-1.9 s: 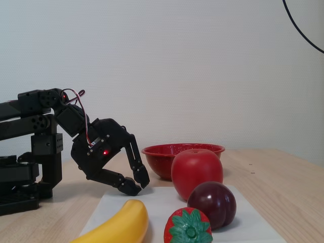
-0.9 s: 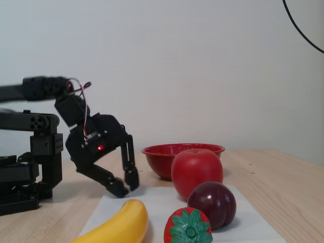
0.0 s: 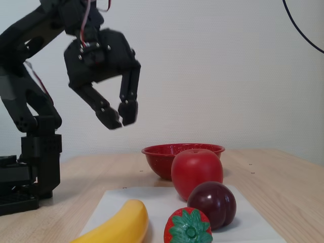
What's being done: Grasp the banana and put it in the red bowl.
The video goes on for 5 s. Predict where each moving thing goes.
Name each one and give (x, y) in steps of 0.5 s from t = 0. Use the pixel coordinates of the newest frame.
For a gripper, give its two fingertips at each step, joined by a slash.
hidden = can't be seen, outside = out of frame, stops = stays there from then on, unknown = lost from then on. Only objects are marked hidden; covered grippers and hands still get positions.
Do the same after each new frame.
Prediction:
yellow banana: (119, 228) (119, 228) (119, 228) (119, 228) (119, 228) (118, 228) (116, 228) (106, 217) (75, 163) (137, 119) (177, 95)
black robot gripper: (116, 128)/(129, 124) (88, 137)/(102, 134) (78, 163)/(104, 162) (70, 197)/(129, 194) (69, 226)/(146, 220) (75, 242)/(151, 239) (85, 242)/(149, 242) (90, 230)/(141, 230) (80, 167)/(135, 166) (138, 130)/(183, 120) (171, 108)/(201, 94)

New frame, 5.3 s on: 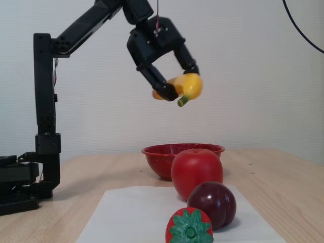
yellow banana: (182, 88) (168, 110) (176, 132) (193, 143) (177, 146) stops
black robot gripper: (173, 99)/(195, 85) (159, 119)/(179, 106) (166, 140)/(185, 131) (163, 147)/(187, 134) (163, 127)/(178, 120) (156, 106)/(166, 101) (150, 105)/(159, 98) (155, 131)/(162, 125) (172, 156)/(178, 147) (163, 172)/(169, 164) (138, 193)/(145, 187)

